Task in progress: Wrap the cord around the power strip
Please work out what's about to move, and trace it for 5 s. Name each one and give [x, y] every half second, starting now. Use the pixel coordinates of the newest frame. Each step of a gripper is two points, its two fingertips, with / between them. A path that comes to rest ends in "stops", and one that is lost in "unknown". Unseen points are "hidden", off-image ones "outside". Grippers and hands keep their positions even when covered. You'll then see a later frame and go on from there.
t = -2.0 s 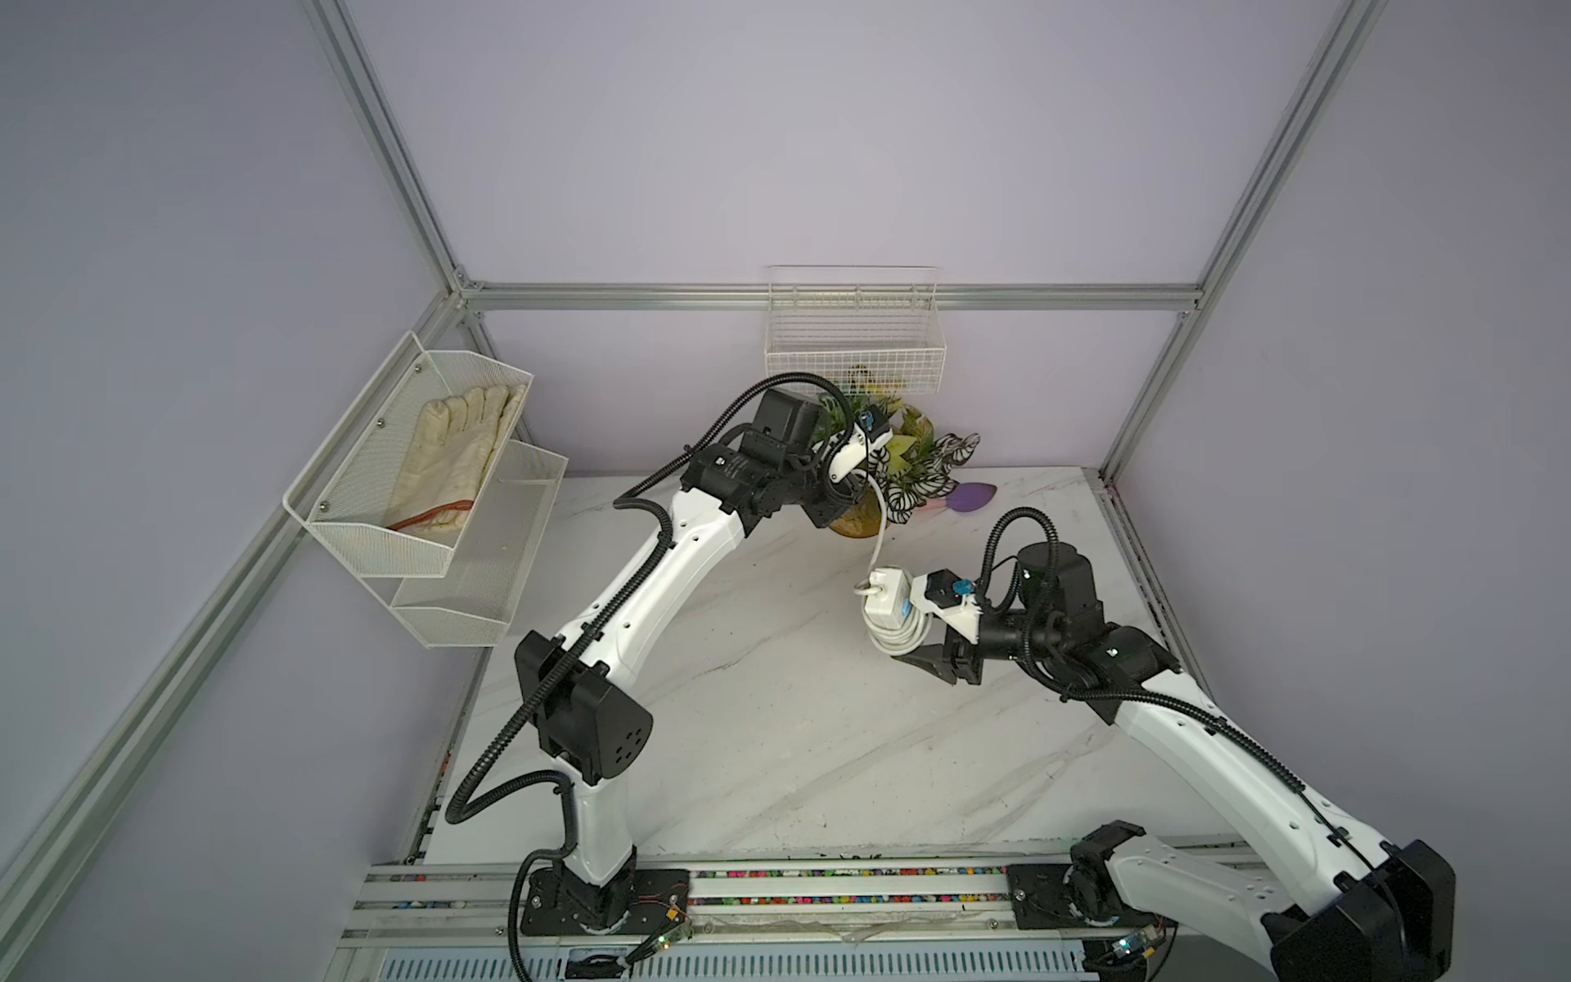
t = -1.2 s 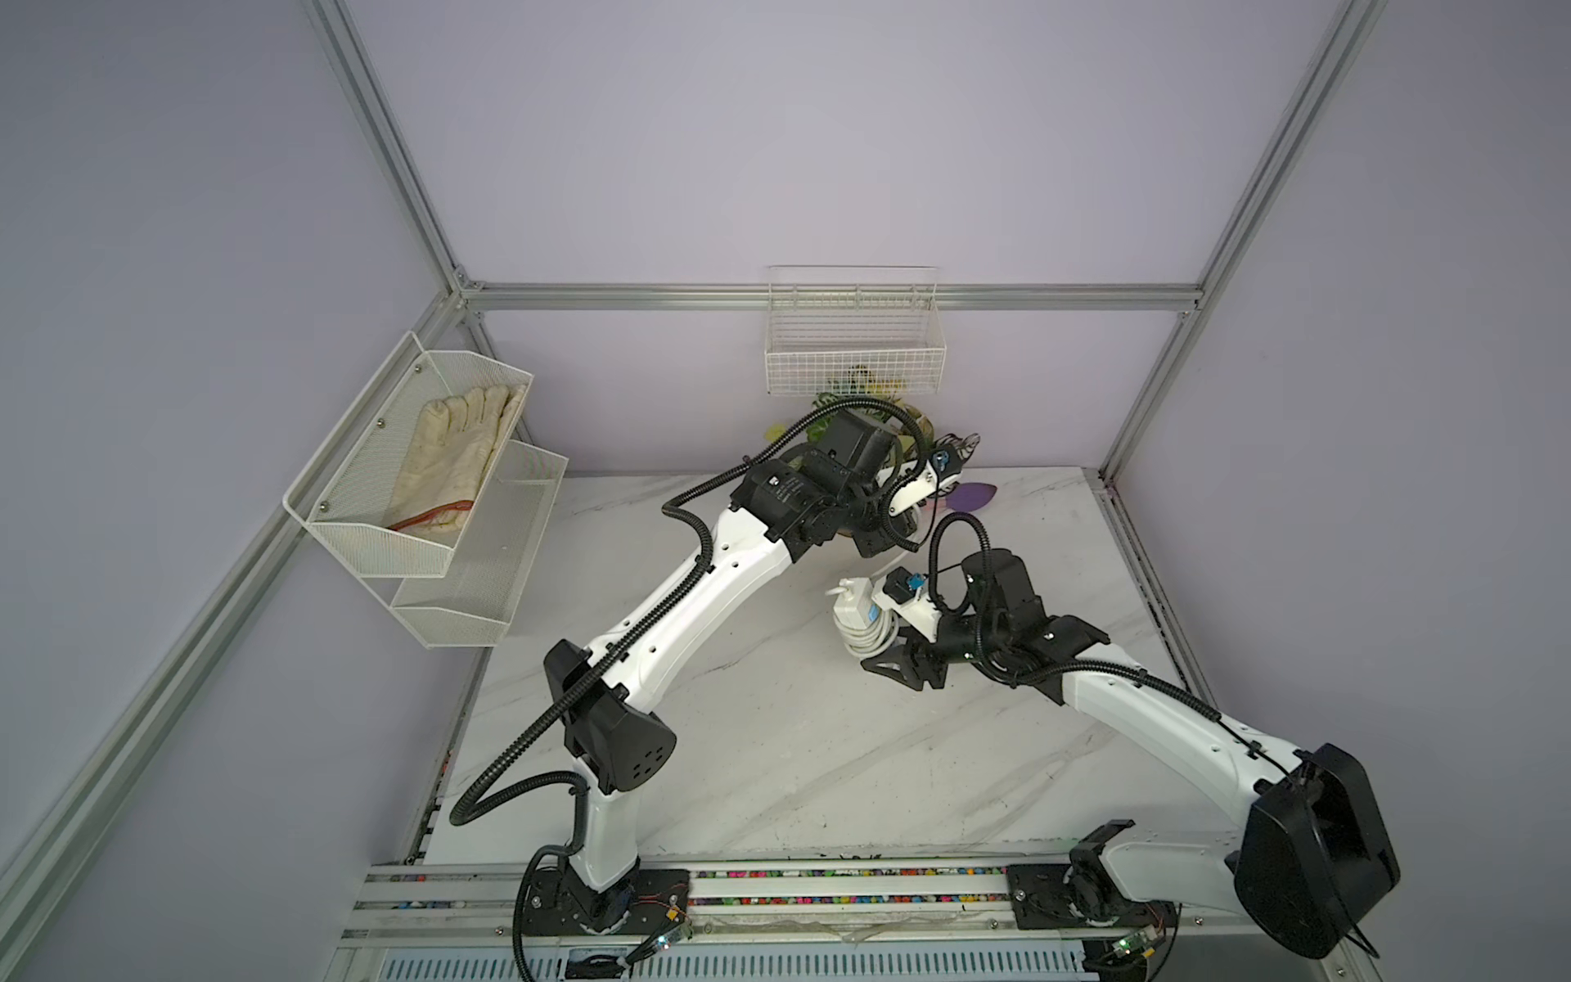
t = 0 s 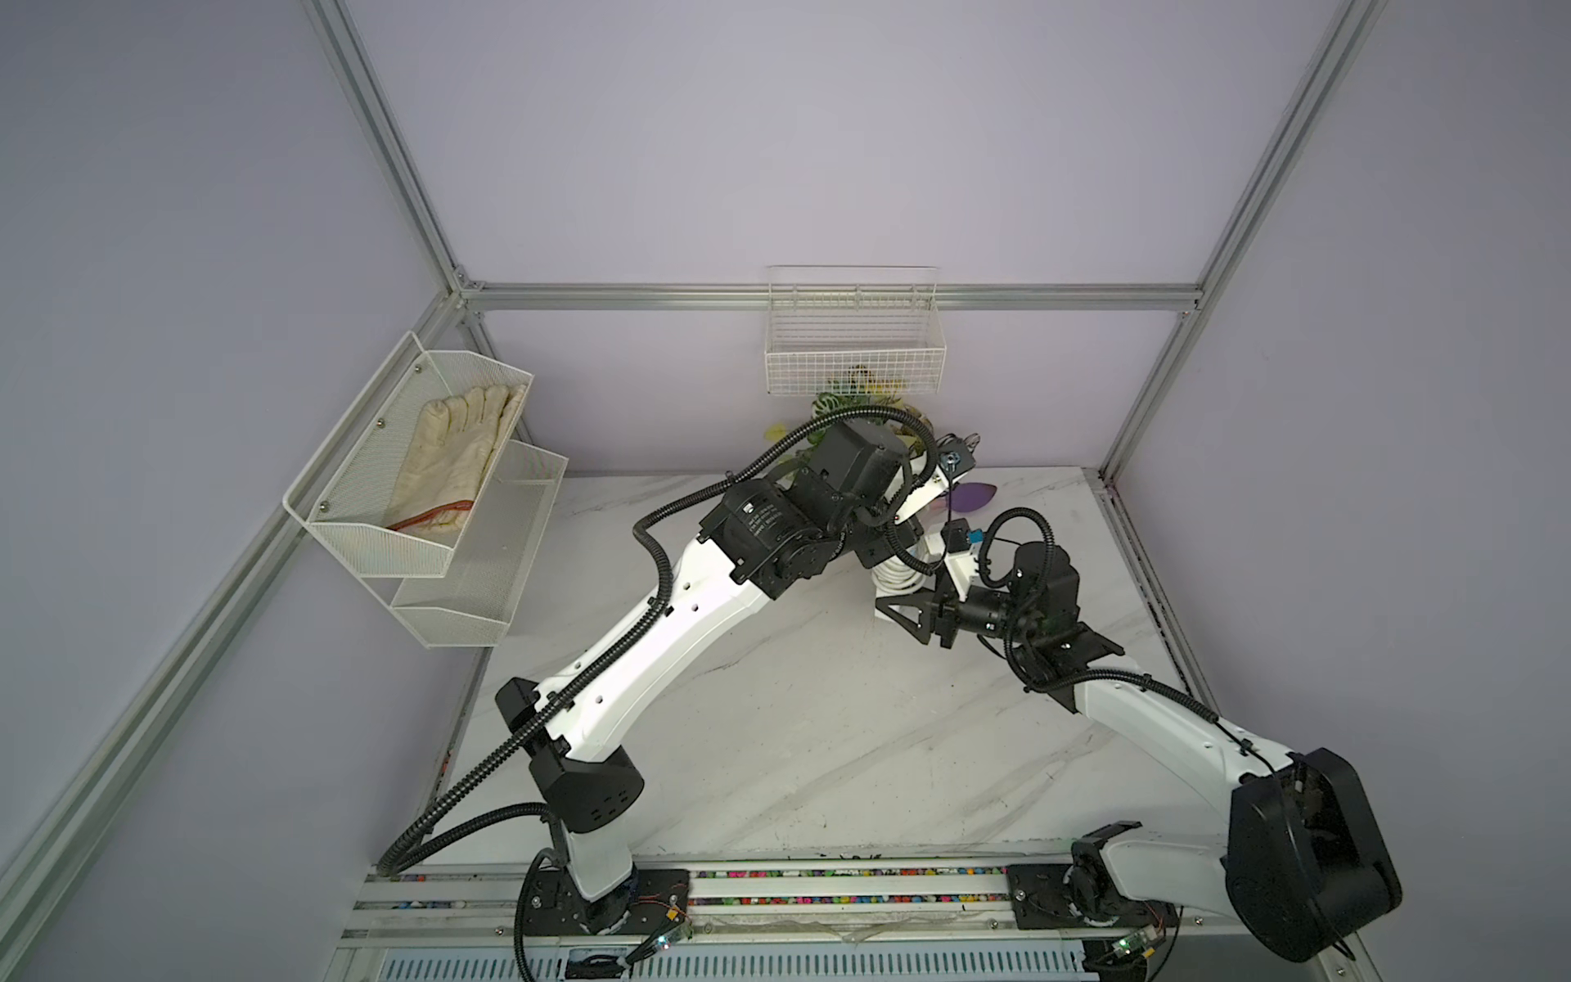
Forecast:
robot's left gripper: [905, 499]/[906, 501] [915, 523]/[917, 525] [928, 535]/[929, 538] [941, 549]/[942, 551] [927, 577]/[928, 580] [909, 584]/[910, 586] [903, 589]/[909, 602] [871, 568]/[898, 622] [881, 548]/[896, 583] [887, 510]/[901, 538] [851, 570]/[879, 609]
robot's right gripper: [880, 600]/[893, 578] [883, 587]/[897, 567] [884, 582]/[899, 563] [888, 576]/[905, 557] [894, 583]/[913, 566] [905, 581]/[924, 560] [905, 594]/[921, 569] [905, 610]/[920, 582] [904, 620]/[919, 589] [903, 629]/[919, 597] [906, 593]/[928, 569]

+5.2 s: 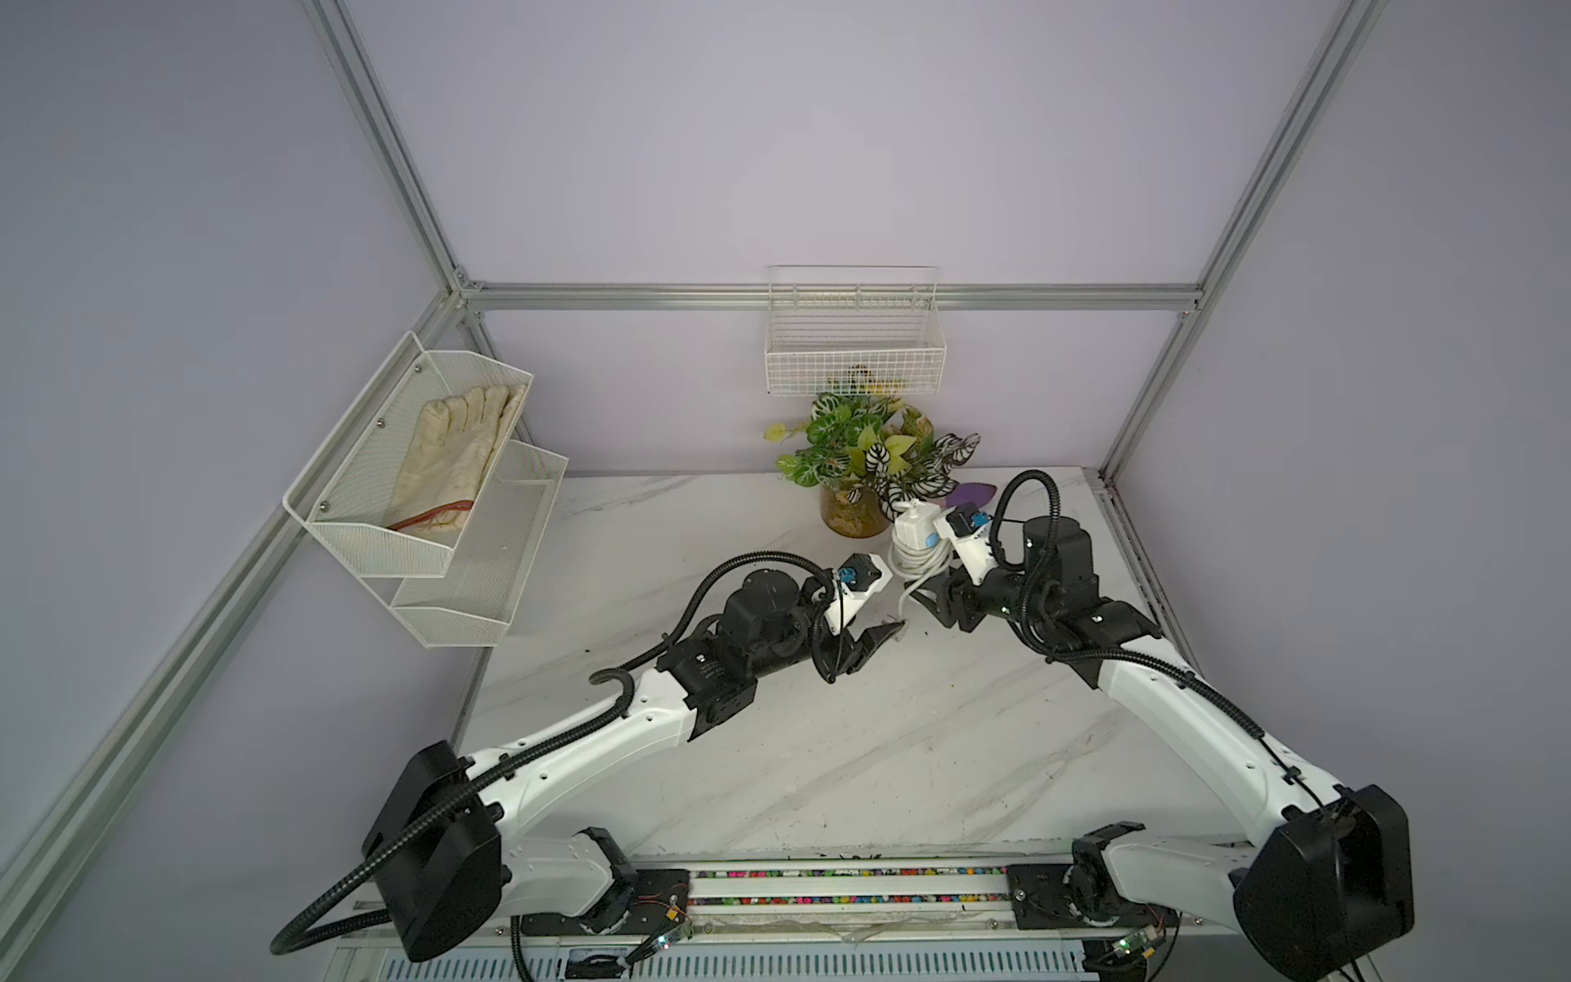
white power strip with cord: [920, 550] [916, 555] [913, 557] [907, 568] [902, 585] [895, 589] [906, 574] [897, 599] [854, 638] [829, 636] [815, 636]
robot's left gripper: [874, 584]/[900, 623] [901, 598]/[913, 616] [890, 606]/[891, 608] [871, 591]/[872, 592] [870, 591]/[881, 603] [852, 605]/[872, 625] [839, 604]/[866, 628] [816, 583]/[846, 605] [779, 586]/[813, 605] [735, 575]/[775, 591] [714, 563]/[756, 576]
robot's right gripper: [907, 586]/[929, 564] [901, 592]/[925, 573] [899, 599]/[921, 579] [894, 610]/[912, 588] [892, 631]/[910, 616] [880, 629]/[899, 622] [903, 585]/[926, 581] [892, 642]/[920, 628] [856, 673]/[883, 655] [826, 672]/[850, 653] [817, 686]/[852, 653]

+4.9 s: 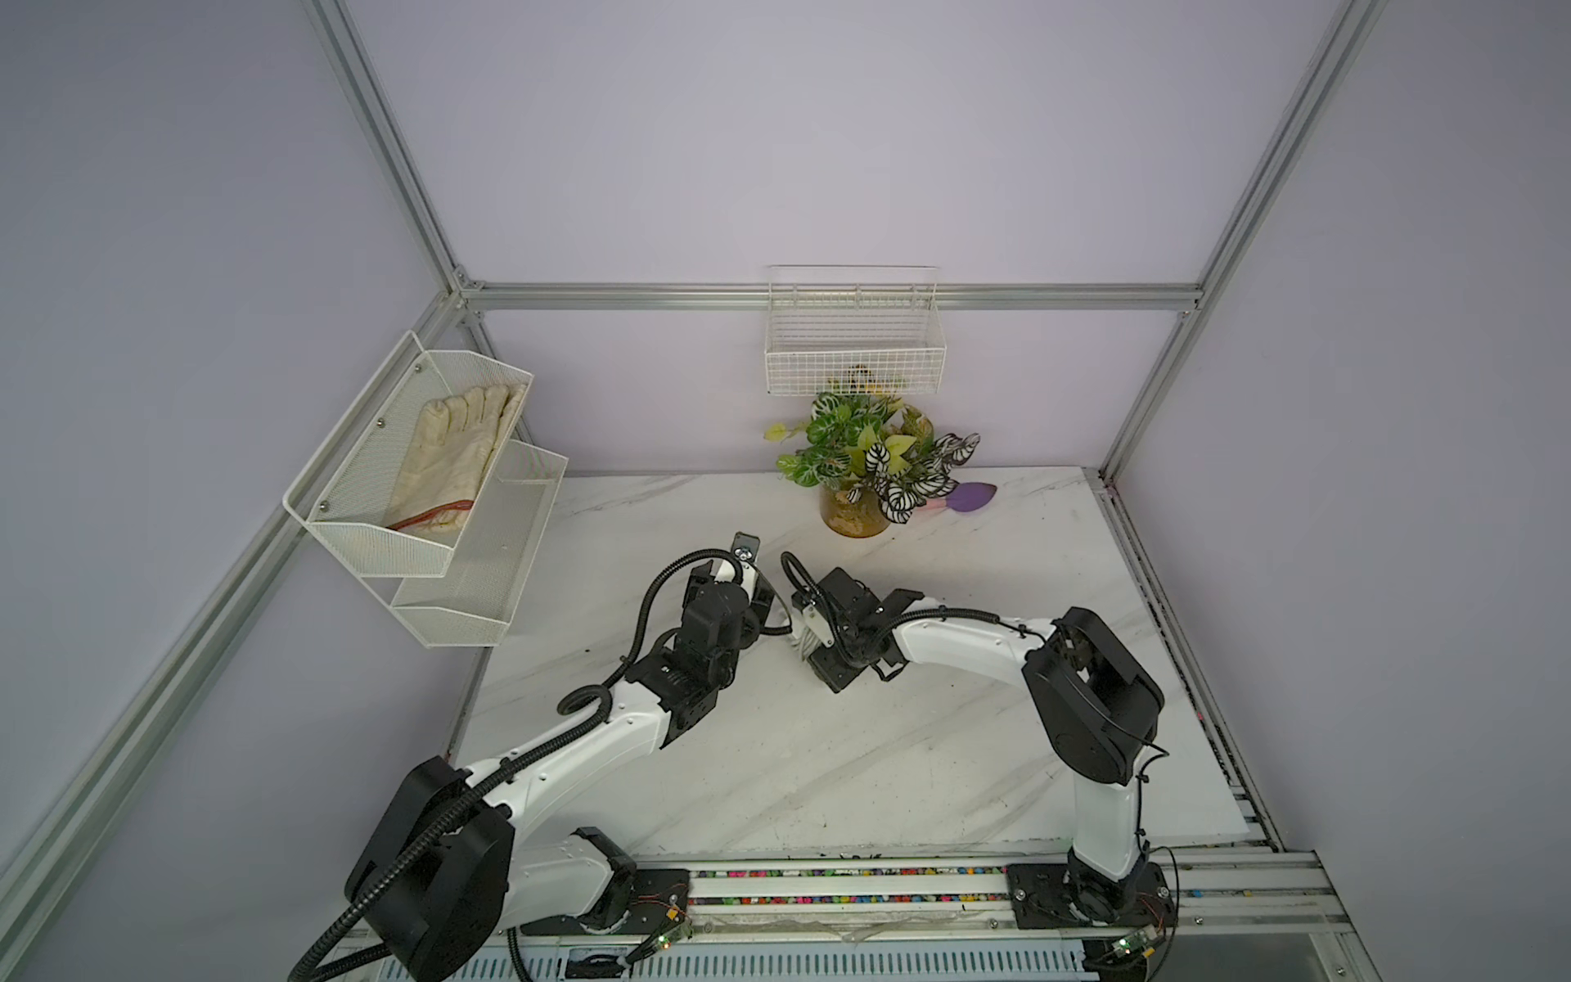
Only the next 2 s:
robot's left gripper: [714, 563]/[757, 576] [701, 555]/[746, 567] [662, 550]/[715, 560] [575, 599]/[638, 588] [586, 610]/[647, 601]
robot's right gripper: [819, 676]/[844, 654] [817, 688]/[857, 650] [824, 658]/[866, 618] [977, 566]/[1036, 561] [976, 606]/[1028, 602]

